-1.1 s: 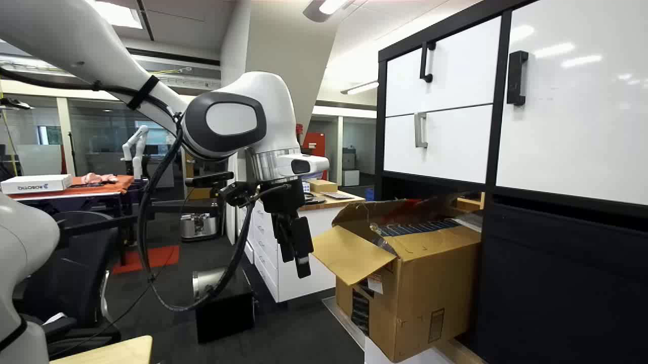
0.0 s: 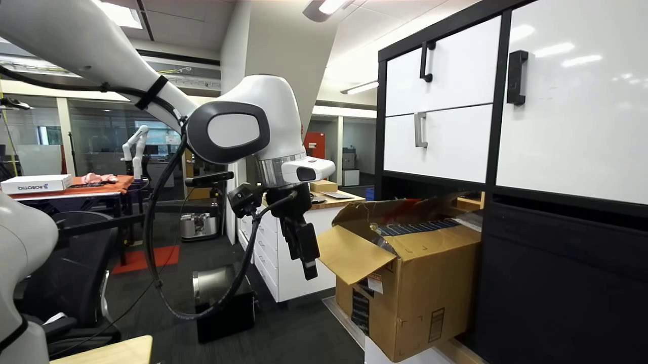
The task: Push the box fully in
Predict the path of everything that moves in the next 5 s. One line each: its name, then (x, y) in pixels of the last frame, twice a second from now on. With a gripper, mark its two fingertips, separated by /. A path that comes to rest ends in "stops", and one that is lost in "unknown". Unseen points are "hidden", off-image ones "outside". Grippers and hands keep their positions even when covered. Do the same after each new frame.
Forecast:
open cardboard box: (406, 277) (406, 277) (406, 277) (408, 276) (409, 274) (412, 273) (425, 268) (433, 265) (440, 264) (449, 262) (452, 261)
black robot gripper: (312, 278)/(310, 276) (322, 284)/(320, 282) (331, 280)/(329, 278) (340, 279)/(338, 276) (349, 277)/(348, 275) (359, 276)/(358, 273) (382, 274)/(381, 271) (400, 281)/(399, 278) (415, 288)/(414, 285) (425, 283)/(424, 280) (433, 289)/(432, 286)

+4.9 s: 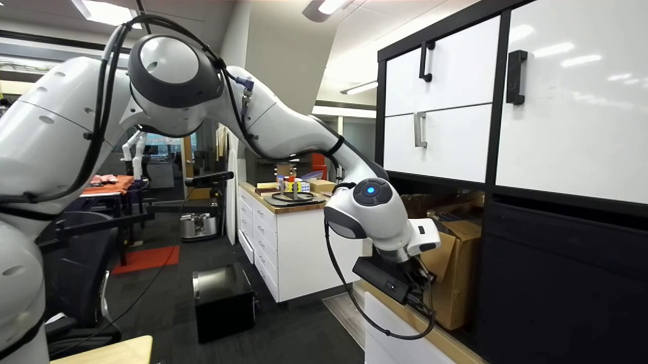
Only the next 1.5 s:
black robot gripper: (433, 286)/(432, 283) (431, 307)/(429, 304) (412, 305)/(410, 303) (393, 302)/(391, 300)

